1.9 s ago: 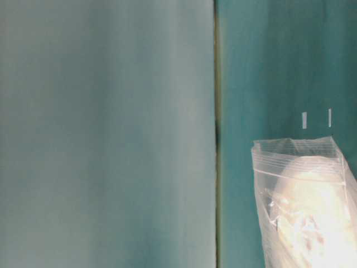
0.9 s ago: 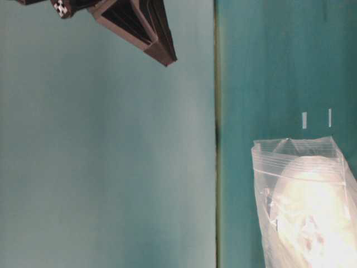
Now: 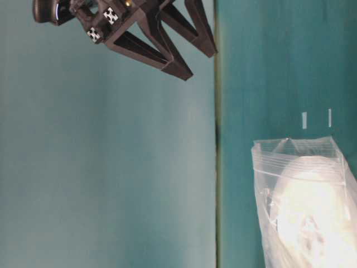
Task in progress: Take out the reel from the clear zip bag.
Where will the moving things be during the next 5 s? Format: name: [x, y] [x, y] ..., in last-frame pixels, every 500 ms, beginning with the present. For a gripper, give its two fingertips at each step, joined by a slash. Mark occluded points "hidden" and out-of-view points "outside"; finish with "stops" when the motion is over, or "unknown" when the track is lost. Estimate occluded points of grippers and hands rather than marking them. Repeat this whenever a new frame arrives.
white component reel: [313, 228] [313, 228] [313, 228] [314, 227] [315, 227] [314, 229] [313, 233] [313, 237] [313, 240] [313, 237] [313, 211]
black robot gripper: [189, 78]/[214, 55] [188, 80]/[213, 58] [190, 80]/[215, 58] [214, 80]/[236, 56] [243, 93]/[260, 66] [281, 147]/[294, 115] [292, 177]/[305, 145] [291, 190]/[307, 157] [292, 190]/[306, 164] [299, 175]/[302, 171] [301, 150]/[304, 146]

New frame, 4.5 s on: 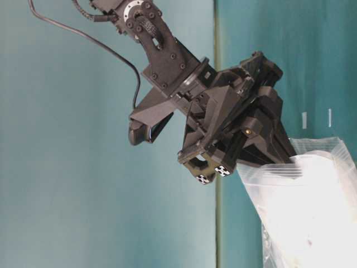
white component reel: [313, 237] [313, 211] [314, 177] [316, 135] [317, 99] [318, 66] [317, 45] [316, 34] [316, 31] stops
clear zip bag: [309, 216] [313, 215] [315, 215] [316, 215] [316, 214] stops
black robot gripper: [299, 175]/[302, 171] [301, 150]/[304, 146] [303, 115]/[306, 111] [304, 74]/[308, 70] [305, 38]/[308, 34] [305, 6]/[308, 2] outside outside outside outside outside

